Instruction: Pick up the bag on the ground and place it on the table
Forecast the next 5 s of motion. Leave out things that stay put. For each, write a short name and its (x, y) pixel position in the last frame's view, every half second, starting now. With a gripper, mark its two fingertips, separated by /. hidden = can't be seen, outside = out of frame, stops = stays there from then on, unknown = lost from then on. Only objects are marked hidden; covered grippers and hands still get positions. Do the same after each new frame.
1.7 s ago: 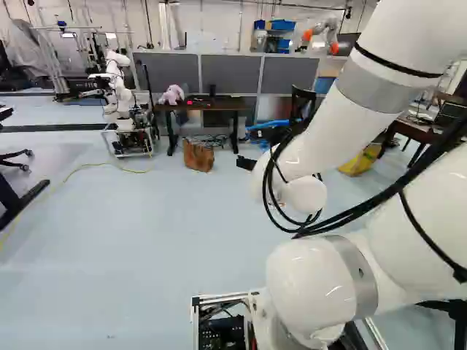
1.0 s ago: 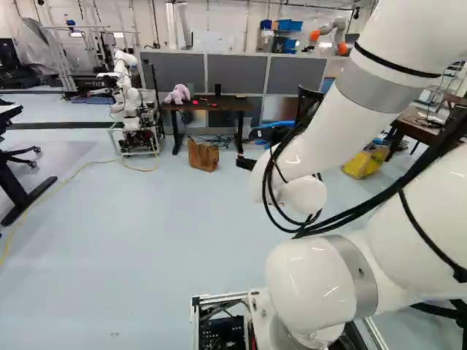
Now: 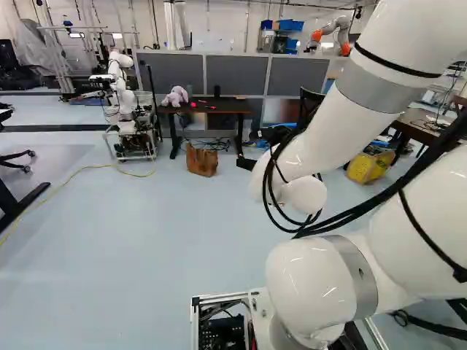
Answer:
brown paper bag: (202, 160) (198, 165) (195, 170) (198, 177) (205, 185) (212, 195) (216, 207) (224, 220) (232, 233) (234, 241) (234, 241)

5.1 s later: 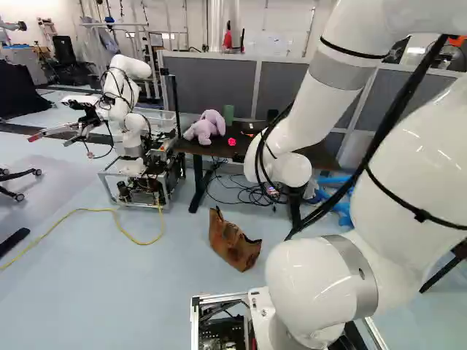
robot's right gripper: (237, 156)/(266, 154) (231, 161)/(259, 158) (225, 170)/(251, 166) (222, 180)/(246, 175) (223, 191)/(247, 186) (224, 200)/(248, 194) (224, 204)/(247, 199) (223, 208)/(246, 202) (222, 211)/(244, 205) (222, 216)/(243, 209) (224, 223)/(241, 211)

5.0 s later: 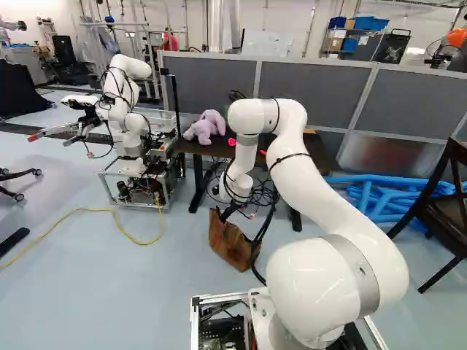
robot's right gripper: (224, 223)/(241, 211) (226, 231)/(239, 214) (226, 235)/(238, 218) (225, 239)/(236, 222) (228, 235)/(233, 228) (230, 232)/(231, 232) (230, 230)/(231, 229) (231, 226)/(232, 226) (233, 224)/(233, 223) stops

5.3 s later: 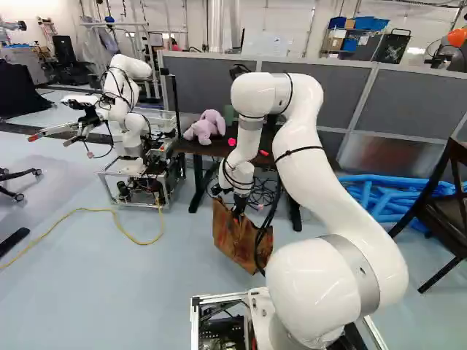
brown paper bag: (242, 236) (243, 233) (244, 231) (245, 228) (246, 225) (249, 222) (251, 219) (254, 215) (257, 211) (260, 206) (260, 200)
robot's right gripper: (237, 223)/(238, 223) (238, 219)/(238, 219) (238, 216)/(239, 215) (239, 213)/(240, 212) (240, 211)/(241, 210) (243, 208)/(243, 207) (246, 203)/(246, 202) (248, 198)/(248, 198) (249, 194)/(250, 194) (251, 189)/(252, 188) (251, 182)/(252, 181)

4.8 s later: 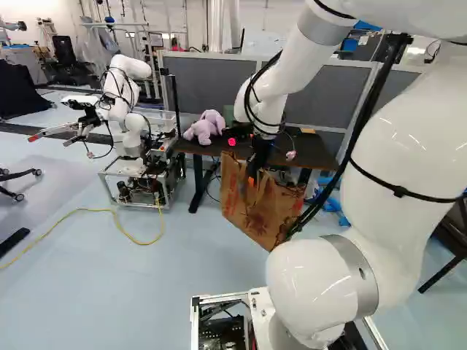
brown paper bag: (260, 203) (258, 195) (260, 187) (264, 182) (269, 176) (273, 171) (273, 165) stops
robot's right gripper: (252, 185)/(253, 184) (250, 177)/(251, 177) (251, 169)/(251, 169) (254, 164)/(255, 164) (258, 158)/(259, 158) (261, 151)/(262, 150) (261, 145)/(262, 145) stops

